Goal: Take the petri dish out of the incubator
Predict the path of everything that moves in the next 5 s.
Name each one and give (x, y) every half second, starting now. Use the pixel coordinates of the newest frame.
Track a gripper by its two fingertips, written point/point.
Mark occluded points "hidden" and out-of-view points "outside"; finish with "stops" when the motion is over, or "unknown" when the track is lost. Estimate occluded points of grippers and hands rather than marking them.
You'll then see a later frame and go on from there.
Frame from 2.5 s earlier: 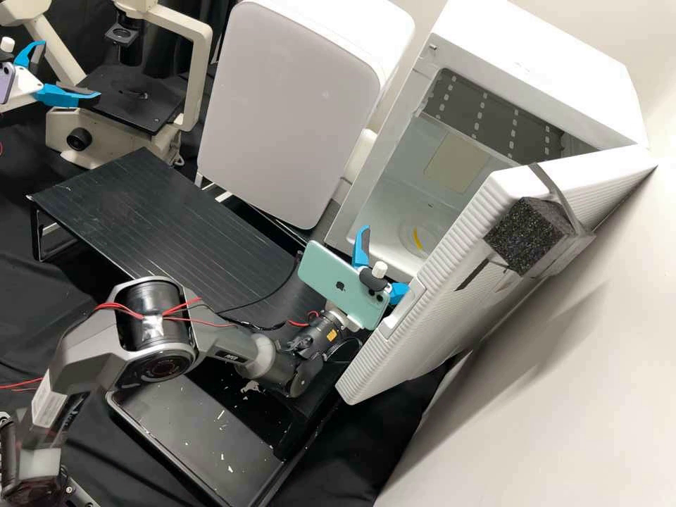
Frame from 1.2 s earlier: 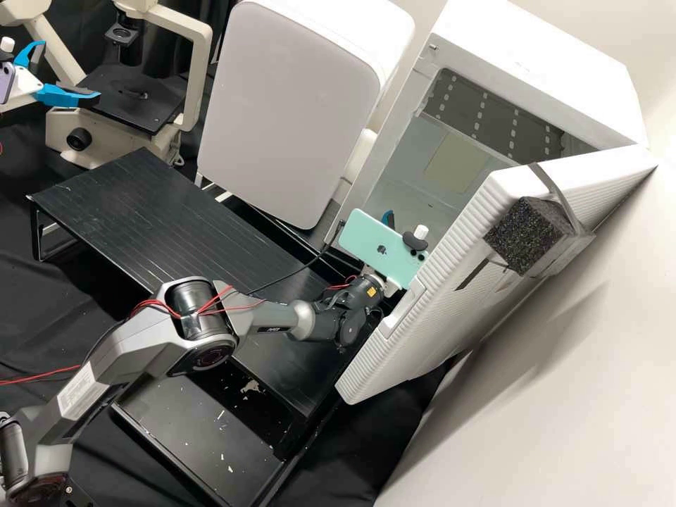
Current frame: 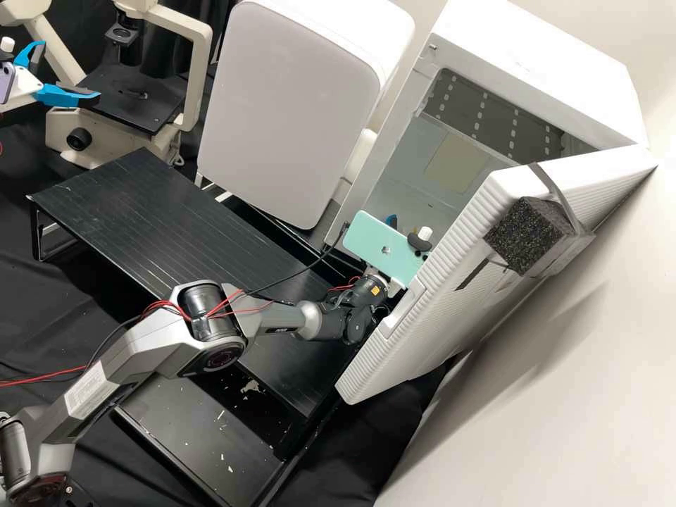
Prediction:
right gripper: (395, 214)/(452, 255) (401, 218)/(449, 248) (404, 218)/(446, 246) (403, 216)/(446, 247) (397, 213)/(448, 251) (395, 212)/(453, 252) (398, 210)/(455, 250) (402, 210)/(454, 248) (409, 213)/(452, 241) stops

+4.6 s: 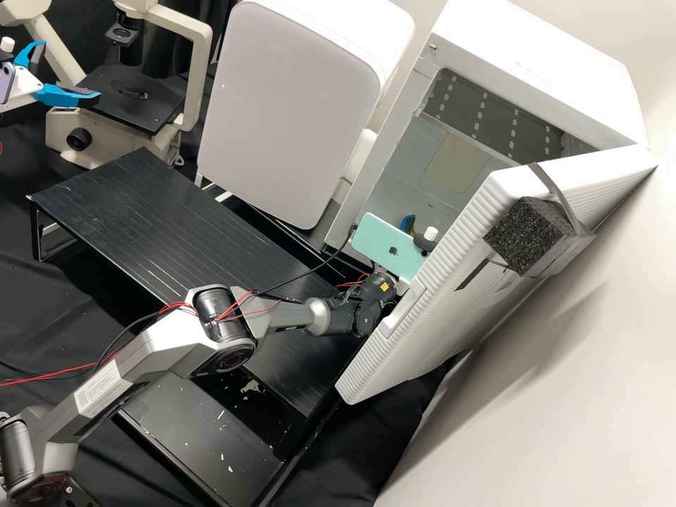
clear petri dish: (429, 233) (426, 236) (408, 236) (402, 251) (387, 269) (354, 256) (293, 255) (234, 261) (223, 266) stops
right gripper: (415, 214)/(452, 240) (413, 214)/(449, 242) (390, 213)/(434, 244) (391, 230)/(429, 260) (374, 246)/(414, 279) (332, 233)/(384, 265) (268, 234)/(324, 258) (206, 244)/(266, 256) (194, 249)/(256, 260) (185, 250)/(256, 260) (178, 244)/(260, 256)

